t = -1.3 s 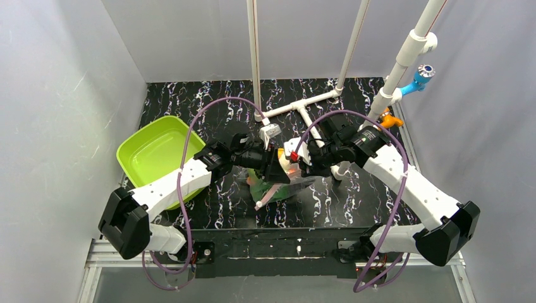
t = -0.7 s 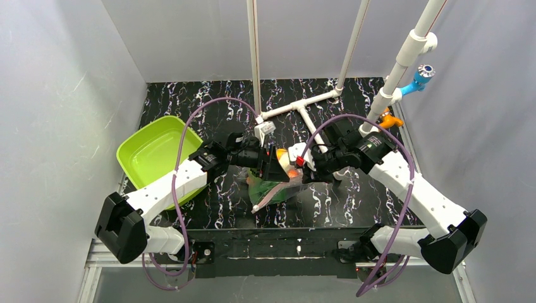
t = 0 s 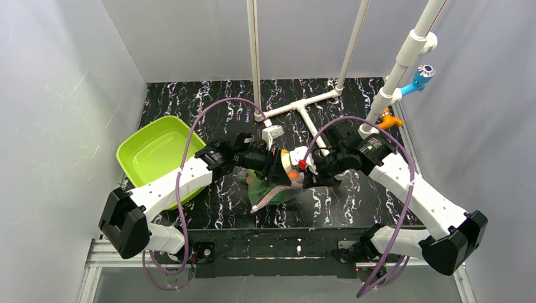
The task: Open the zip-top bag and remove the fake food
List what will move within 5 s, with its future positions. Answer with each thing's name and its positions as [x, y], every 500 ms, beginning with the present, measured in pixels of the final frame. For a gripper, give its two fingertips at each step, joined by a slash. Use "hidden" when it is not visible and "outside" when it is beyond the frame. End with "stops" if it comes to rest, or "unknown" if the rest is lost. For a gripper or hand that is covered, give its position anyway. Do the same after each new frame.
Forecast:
clear zip-top bag: [277, 179] [277, 179] [277, 179] [277, 178] [278, 177] [281, 177] [281, 176] [280, 175] [269, 162] stops
toy bok choy: [271, 181] [271, 181] [271, 181] [271, 181] [271, 178] [271, 177] [271, 177] [270, 176] [263, 163] [262, 160] [264, 158]
purple toy eggplant: hidden hidden hidden hidden [290, 185] [290, 184] [291, 184] [287, 184] [280, 165] stops
green toy apple: hidden hidden hidden hidden hidden hidden hidden [261, 163] [254, 155] stops
orange toy pumpkin: hidden hidden hidden hidden [278, 157] [277, 157] [276, 157] [269, 158] [266, 152] stops
robot's left gripper: [288, 180]/[291, 183] [288, 178]/[292, 182] [286, 181]/[290, 185] [287, 186]/[290, 189] [285, 182]/[285, 182] [284, 175]/[284, 175] [286, 170]/[286, 170] [283, 170]/[283, 170] [229, 158]/[247, 170] [226, 198]/[239, 197] [245, 194]/[253, 192]
robot's right gripper: [303, 188]/[303, 188] [303, 191]/[303, 191] [304, 192]/[304, 192] [304, 192]/[304, 192] [303, 193]/[303, 193] [305, 199]/[296, 179] [290, 177]/[289, 159] [286, 168]/[286, 168] [274, 150]/[274, 150] [269, 135]/[269, 135] [268, 135]/[268, 135]

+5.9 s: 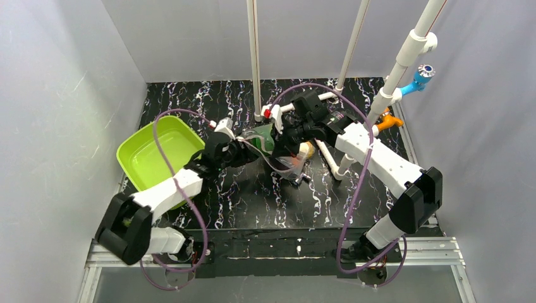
toy bok choy: [275, 146] [270, 151] [270, 152] [270, 153] [269, 158] stops
purple toy eggplant: [277, 165] [273, 165] [270, 168] [268, 169] [265, 172] stops
small toy orange: [294, 162] [291, 164] [289, 166] stops
robot's left gripper: [250, 154]/[262, 151] [231, 171]/[244, 171] [249, 154]/[257, 155] [249, 158]/[257, 157] [240, 165]/[254, 157] [239, 171]/[251, 160] [238, 163]/[250, 152] [242, 165]/[254, 153] [247, 159]/[257, 148] [247, 168]/[258, 155] [242, 168]/[256, 152]
robot's right gripper: [272, 155]/[272, 155] [269, 148]/[269, 148] [262, 154]/[262, 154] [263, 153]/[263, 153] [258, 158]/[258, 158] stops

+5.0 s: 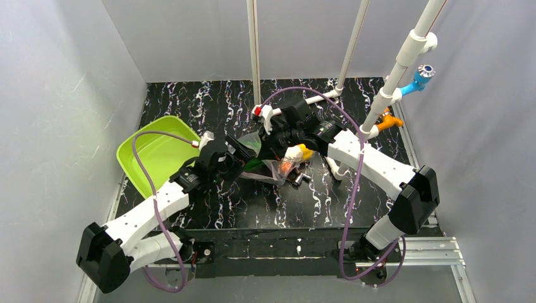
toy bok choy: [269, 158] [270, 158] [270, 156] [271, 153] [271, 149] [265, 152] [256, 156] [248, 158] [239, 159] [228, 156] [207, 148]
robot's left gripper: [244, 167]/[257, 153] [248, 171]/[262, 155] [247, 167]/[258, 149] [246, 163]/[256, 151] [252, 147]/[252, 147] [255, 148]/[255, 148] [248, 153]/[248, 153] [241, 151]/[241, 151] [228, 149]/[228, 149] [217, 144]/[217, 144] [195, 139]/[195, 139]
robot's right gripper: [258, 157]/[258, 157] [259, 158]/[259, 158] [258, 157]/[258, 157] [258, 158]/[258, 158] [259, 156]/[259, 156] [264, 145]/[264, 145] [265, 146]/[265, 146] [264, 150]/[264, 150] stops

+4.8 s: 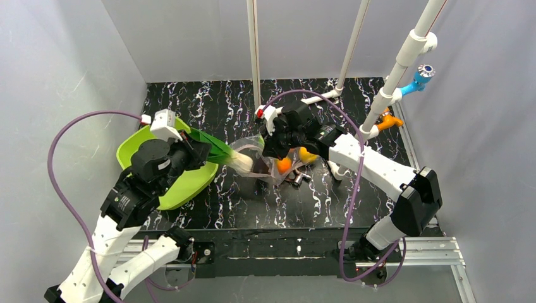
toy bok choy: [216, 150] [196, 147] [183, 147] [181, 154] [182, 161] [179, 168] stops
purple toy eggplant: [262, 168] [262, 168] [262, 168] [262, 168] [262, 169] [262, 169] [264, 171] [265, 173] [267, 176] [269, 180] [270, 181]
robot's left gripper: [211, 142]/[211, 142] [191, 138]/[191, 138] [185, 135]/[185, 135] [181, 143]/[181, 143] [182, 148]/[183, 148] [165, 151]/[188, 145] [160, 150]/[186, 142] [171, 145]/[197, 141] [213, 167]/[228, 164] [232, 182]/[245, 182] [241, 186]/[255, 187]
robot's right gripper: [263, 153]/[263, 153] [263, 153]/[263, 153] [263, 155]/[263, 155] [263, 155]/[263, 155] [263, 157]/[263, 157] [262, 157]/[262, 157] [262, 161]/[262, 161] [262, 164]/[262, 164] [264, 170]/[264, 170] [265, 173]/[265, 173] [266, 174]/[266, 174]

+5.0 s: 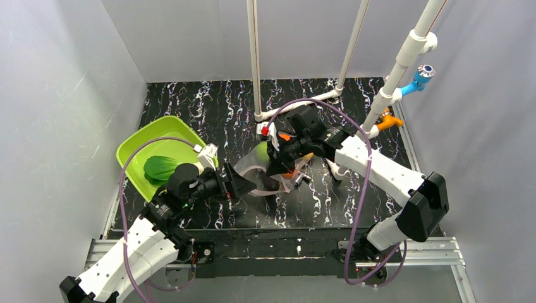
green toy apple: [265, 151] [265, 151] [265, 151] [265, 151] [265, 153] [266, 155] [267, 155] [269, 156] [270, 156] [275, 162] [276, 172]
robot's left gripper: [243, 184]/[257, 186] [254, 184]/[266, 185] [256, 183]/[270, 183] [261, 183]/[273, 180] [263, 185]/[277, 181] [261, 189]/[275, 186] [264, 188]/[274, 187] [265, 189]/[278, 187] [263, 189]/[272, 189] [261, 191]/[269, 192] [256, 197]/[265, 198]

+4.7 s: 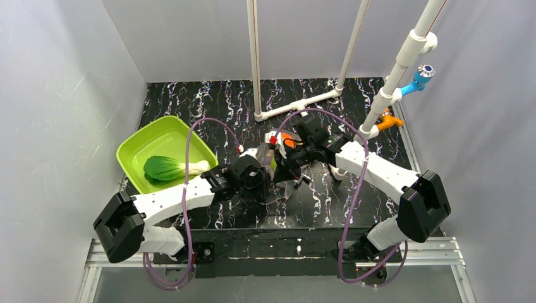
purple toy eggplant: [264, 186] [261, 187] [259, 188] [256, 190] [249, 193] [239, 190] hidden hidden hidden hidden hidden
green toy apple: [276, 165] [276, 175] [275, 181] [272, 178] [269, 175] [269, 175] [270, 175] stops
robot's left gripper: [260, 193]/[269, 194] [255, 198]/[264, 199] [252, 200]/[261, 202] [243, 206]/[252, 209] [232, 213]/[240, 217] [217, 209]/[226, 213] [204, 184]/[215, 184] [196, 174]/[205, 169] [191, 173]/[199, 167] stops
robot's right gripper: [273, 181]/[273, 181] [275, 179]/[275, 179] [276, 177]/[276, 177] [276, 179]/[276, 179] [276, 178]/[276, 178] [276, 178]/[276, 178] [276, 178]/[276, 178] [278, 178]/[278, 178] [284, 173]/[284, 173] stops

